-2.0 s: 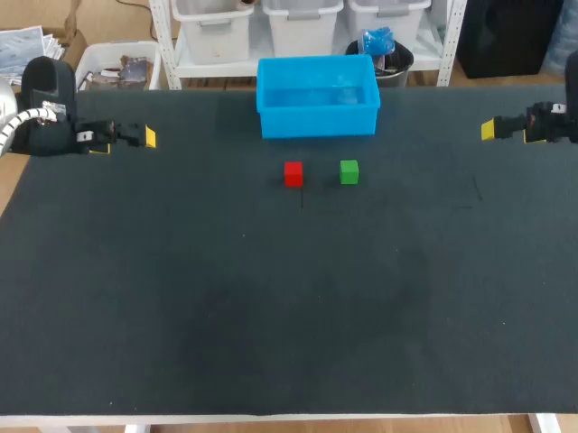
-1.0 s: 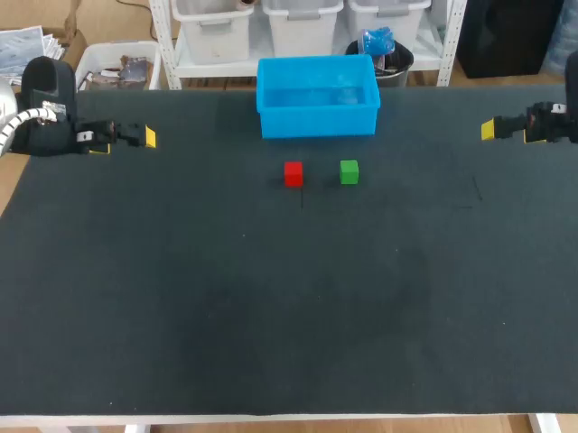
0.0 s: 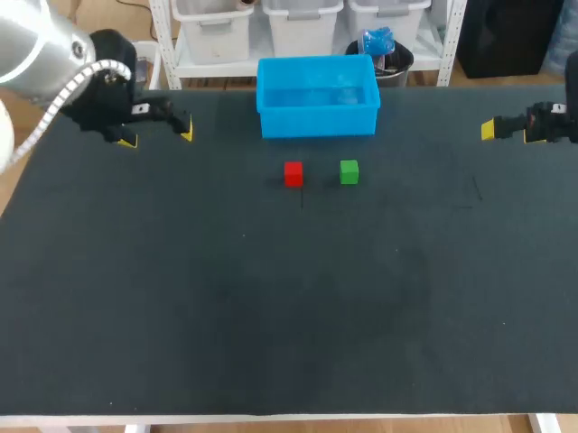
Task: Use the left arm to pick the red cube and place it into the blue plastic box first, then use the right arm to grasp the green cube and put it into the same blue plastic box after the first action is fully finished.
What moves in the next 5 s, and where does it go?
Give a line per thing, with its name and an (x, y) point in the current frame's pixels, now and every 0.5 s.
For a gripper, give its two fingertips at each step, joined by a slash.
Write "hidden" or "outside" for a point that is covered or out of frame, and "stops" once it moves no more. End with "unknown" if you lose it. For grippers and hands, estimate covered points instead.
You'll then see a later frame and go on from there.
robot's left gripper: (134, 144)/(185, 138) (134, 141)/(187, 137) (168, 133)/(222, 133) (218, 134)/(272, 133) (237, 139)/(292, 138) (248, 147)/(302, 144) (254, 143)/(306, 140) (261, 150)/(311, 148) (262, 161)/(311, 158) (263, 171)/(311, 168) (264, 177)/(313, 174)

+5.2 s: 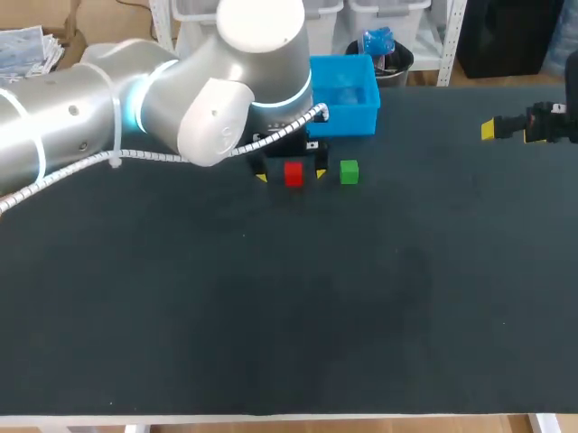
red cube: (294, 174) (293, 174) (292, 172) (289, 142) (268, 121) (252, 121) (254, 114) (269, 91) (280, 82) (290, 75) (294, 82)
robot's left gripper: (265, 178)/(313, 175) (276, 180)/(300, 179) (281, 179)/(298, 178) (279, 148)/(295, 148) (258, 121)/(276, 122) (239, 125)/(256, 127) (236, 121)/(252, 123) (253, 96)/(269, 98) (269, 77)/(283, 79) (278, 76)/(292, 78) (284, 86)/(297, 88)

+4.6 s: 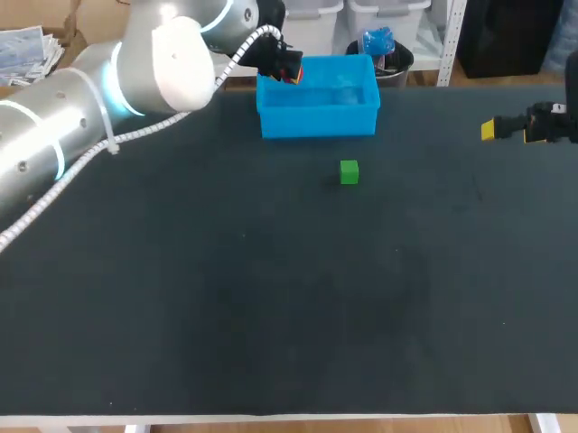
red cube: (292, 74) (295, 84) (295, 90) (300, 103) stops
robot's left gripper: (280, 77)/(294, 79) (285, 88)/(298, 89) (286, 94)/(299, 95) (281, 93)/(310, 96) (277, 67)/(318, 73) (263, 57)/(306, 63) (229, 66)/(274, 72) (198, 93)/(244, 101) (171, 143)/(218, 152) (157, 151)/(201, 161) (154, 147)/(197, 158)

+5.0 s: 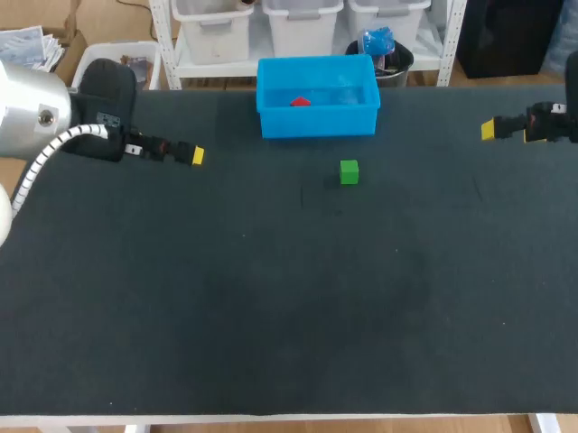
robot's right gripper: (486, 135)/(526, 138) (457, 115)/(501, 115) (421, 110)/(470, 112) (420, 111)/(471, 112) (389, 115)/(443, 117) (353, 133)/(405, 137) (352, 129)/(403, 133) (350, 136)/(402, 137) (333, 141)/(385, 137) (334, 148)/(385, 145) (334, 164)/(383, 161)

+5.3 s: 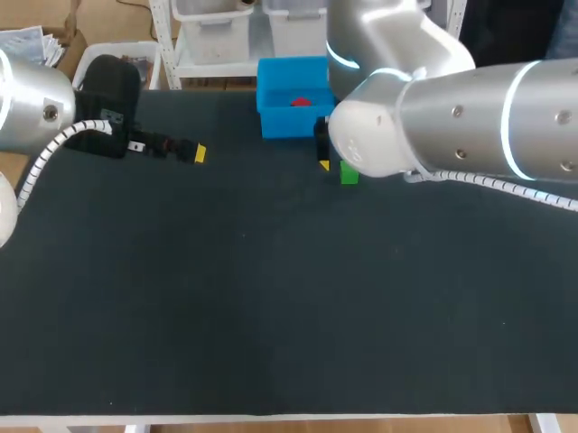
green cube: (350, 172) (350, 172) (350, 172) (351, 147) (352, 121) (354, 99) (350, 102) (347, 94) (344, 84) (339, 69) (333, 66)
robot's right gripper: (333, 168)/(381, 165) (332, 172)/(379, 169) (341, 175)/(370, 173) (349, 168)/(365, 167) (343, 123)/(361, 122) (345, 99)/(362, 100) (339, 102)/(355, 104) (340, 102)/(355, 104) (337, 87)/(352, 89) (329, 69)/(344, 71) (324, 65)/(337, 67)

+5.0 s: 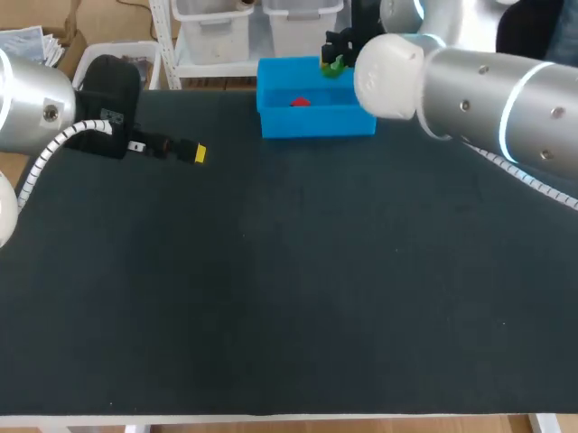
green cube: (333, 66) (331, 70) (331, 83) (335, 91) hidden hidden hidden hidden hidden hidden hidden
robot's right gripper: (324, 65)/(337, 67) (323, 69)/(335, 72) (321, 82)/(334, 84) (326, 90)/(339, 93) (319, 89)/(344, 94) (310, 68)/(349, 75) (311, 50)/(352, 57) (337, 57)/(378, 65) (366, 85)/(407, 87) (389, 123)/(431, 122) (387, 127)/(429, 124)

